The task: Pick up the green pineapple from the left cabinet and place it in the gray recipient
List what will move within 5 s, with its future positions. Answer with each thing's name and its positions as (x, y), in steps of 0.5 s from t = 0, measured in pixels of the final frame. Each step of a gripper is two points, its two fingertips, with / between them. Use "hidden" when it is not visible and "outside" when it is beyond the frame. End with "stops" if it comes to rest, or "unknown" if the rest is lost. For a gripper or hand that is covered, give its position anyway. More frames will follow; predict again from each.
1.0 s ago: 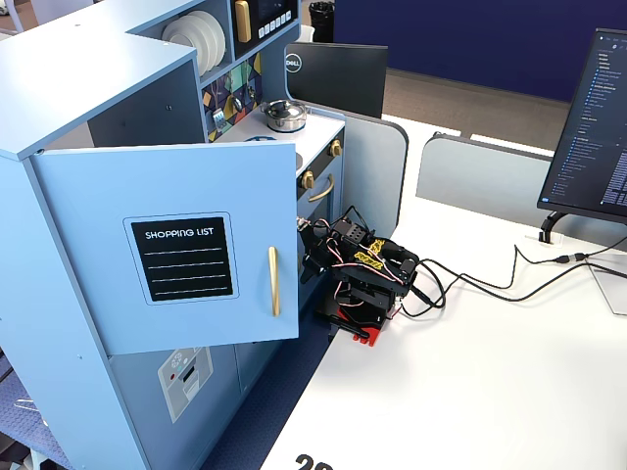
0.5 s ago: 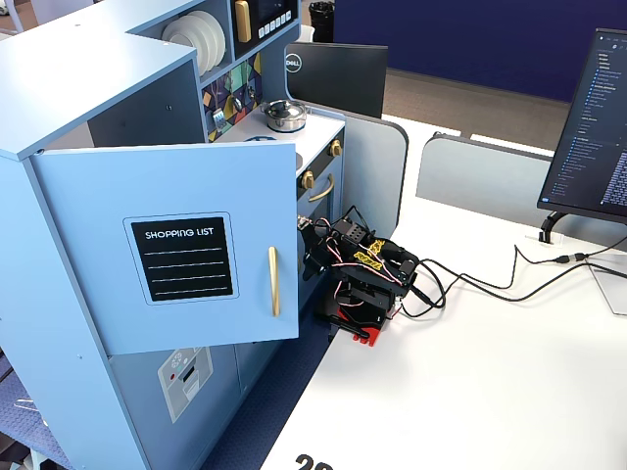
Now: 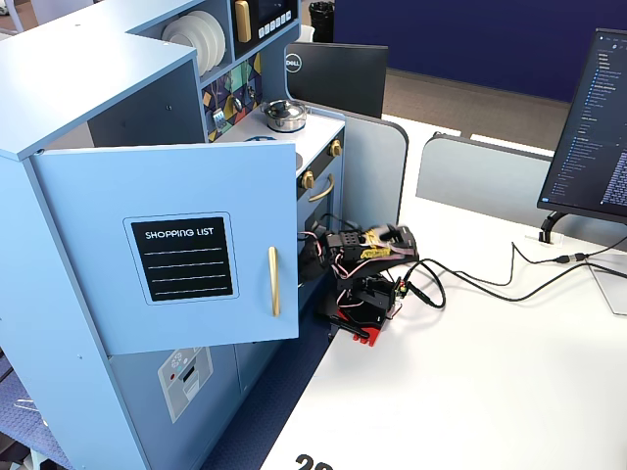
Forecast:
black robot gripper: (286, 299)/(284, 292) (248, 272)/(241, 253) (232, 264)/(227, 247) (215, 256)/(213, 242) (199, 248)/(199, 236) (235, 227)/(237, 216) (241, 165)/(249, 155) (233, 144)/(245, 132) (236, 165)/(251, 148) (259, 202)/(270, 188) (291, 266)/(295, 259)

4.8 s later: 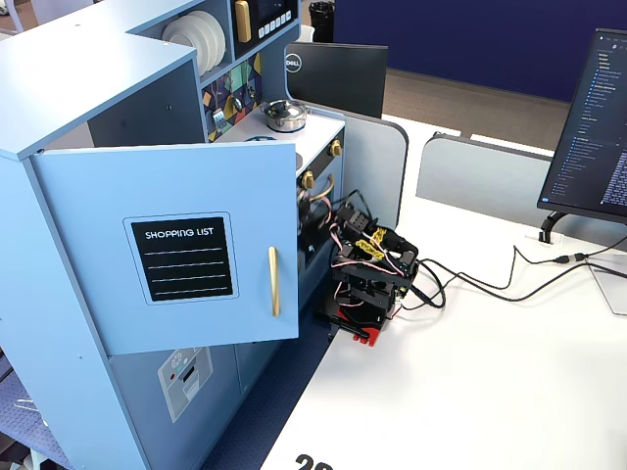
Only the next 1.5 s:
black robot gripper: (284, 254)/(290, 245) (301, 285)/(304, 280) stops

